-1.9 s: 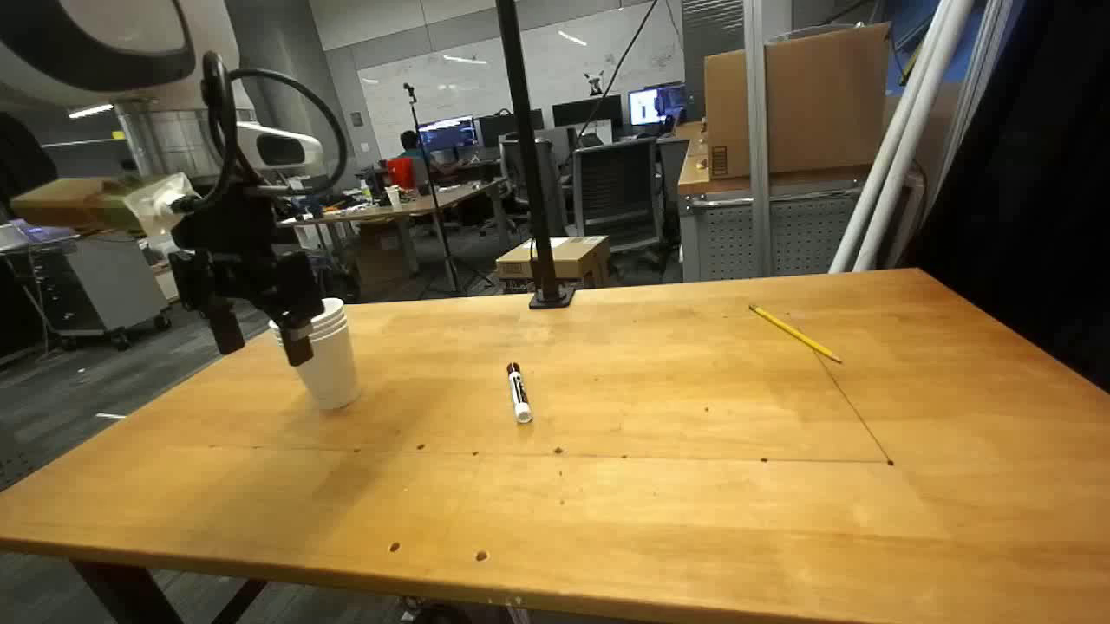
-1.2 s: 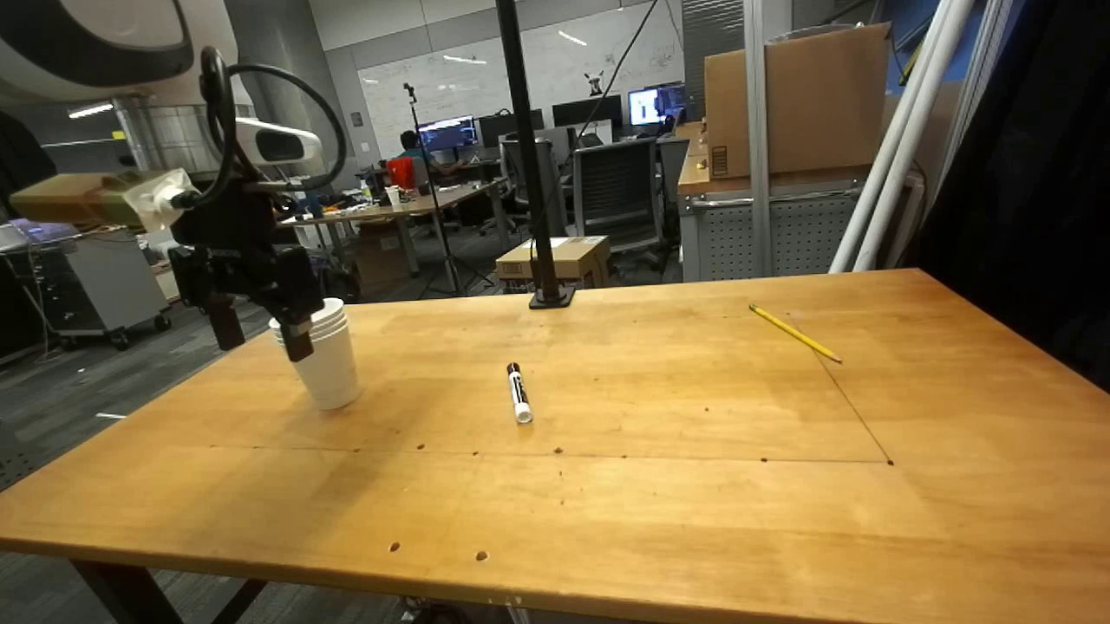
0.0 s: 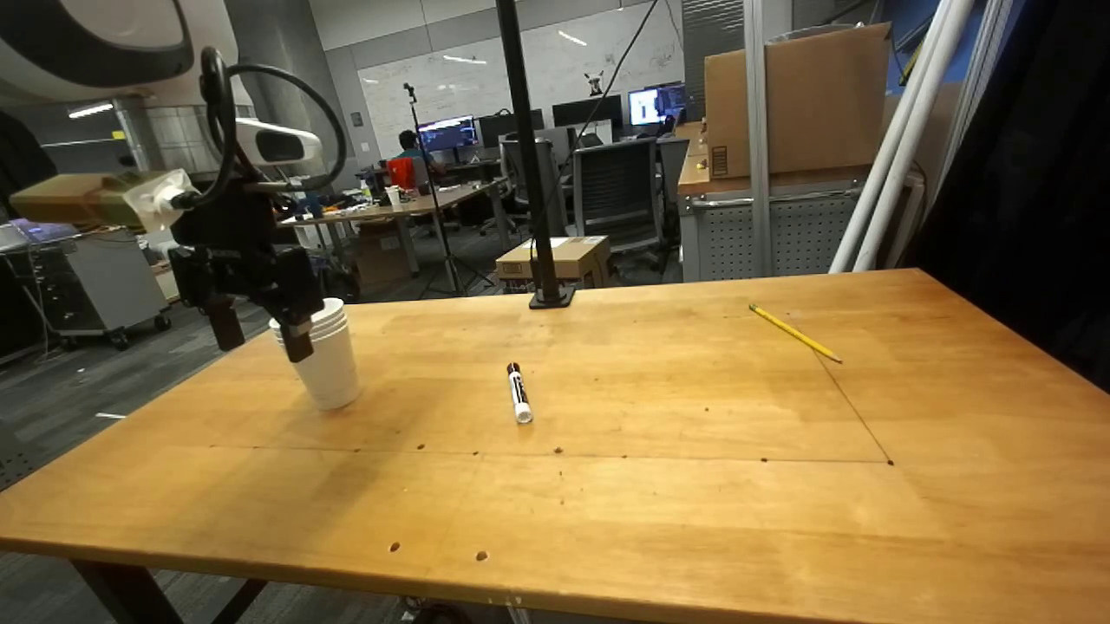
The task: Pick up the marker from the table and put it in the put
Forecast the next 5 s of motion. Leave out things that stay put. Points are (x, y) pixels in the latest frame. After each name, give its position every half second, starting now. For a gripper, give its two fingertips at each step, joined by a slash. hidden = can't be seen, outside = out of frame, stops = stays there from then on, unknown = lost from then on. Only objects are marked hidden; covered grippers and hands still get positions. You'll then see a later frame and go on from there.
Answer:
gripper: (301, 357)/(237, 348) (358, 354)/(287, 344) (440, 319)/(357, 316) (477, 312)/(394, 317) (527, 318)/(451, 326) (528, 342)/(456, 352) (532, 370)/(460, 379) (544, 389)/(473, 398) (533, 403)/(466, 413) (527, 409)/(491, 416) (516, 413)/(504, 415)

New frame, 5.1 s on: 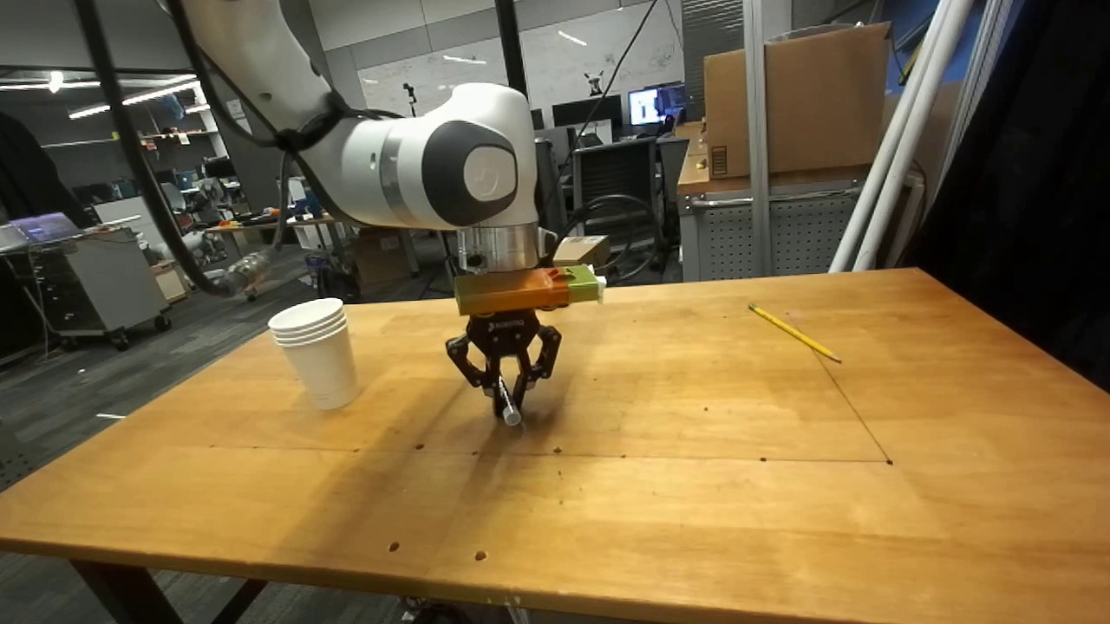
black and white marker: (505, 395) (469, 353) (432, 293) (389, 258) (343, 237) (333, 229) (312, 244) (244, 233) (217, 222) (261, 233) (297, 251)
gripper: (514, 413)/(502, 415) (477, 376)/(466, 378) (449, 305)/(438, 308) (394, 259)/(384, 262) (345, 241)/(335, 241) (336, 233)/(326, 232) (321, 252)/(311, 251) (237, 232)/(225, 231) (225, 230)/(214, 229) (271, 247)/(260, 247) (299, 261)/(289, 261)

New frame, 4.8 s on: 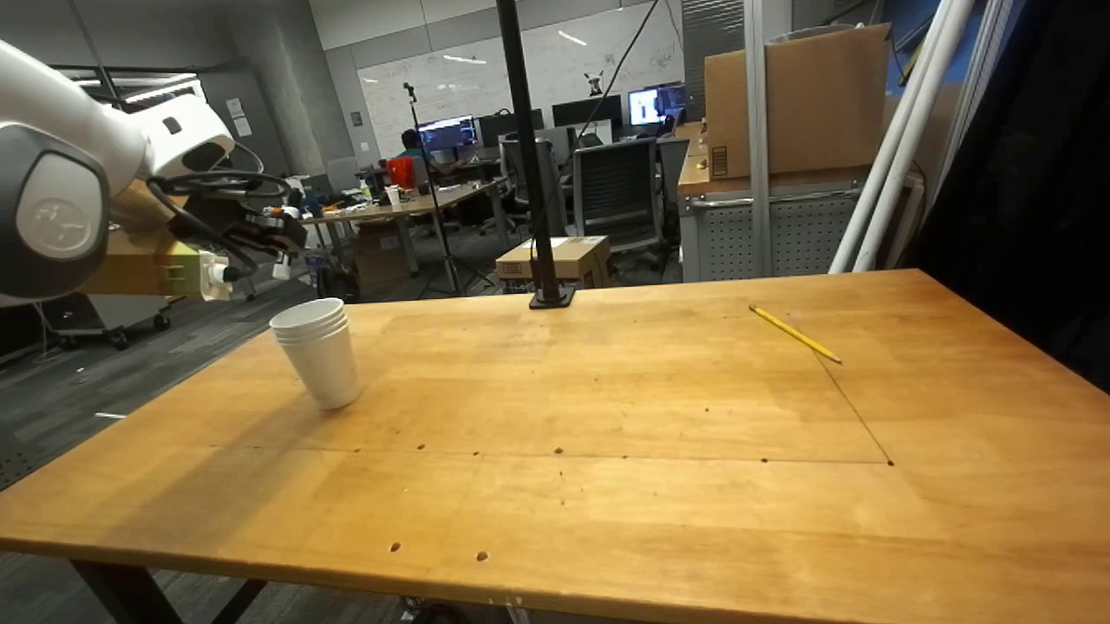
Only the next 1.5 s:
black and white marker: (288, 241) (310, 266) (321, 279) (323, 281)
gripper: (293, 254)/(283, 254) (306, 273)/(285, 273) (326, 276)/(270, 279) (329, 277)/(271, 280)

